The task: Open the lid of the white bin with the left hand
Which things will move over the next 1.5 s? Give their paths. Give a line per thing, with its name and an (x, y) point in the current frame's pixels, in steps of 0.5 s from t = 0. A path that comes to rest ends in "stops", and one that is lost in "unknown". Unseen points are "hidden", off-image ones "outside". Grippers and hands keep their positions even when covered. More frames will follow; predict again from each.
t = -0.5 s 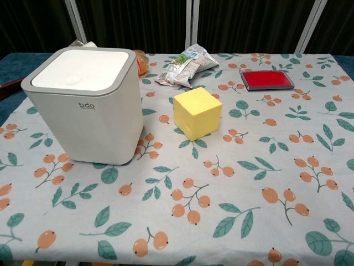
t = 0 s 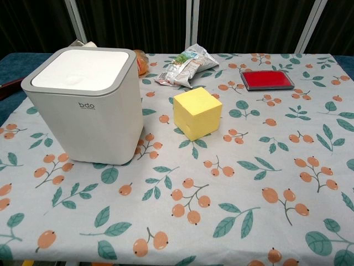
white bin lid: (81, 70) (82, 70) (83, 63) (77, 36)

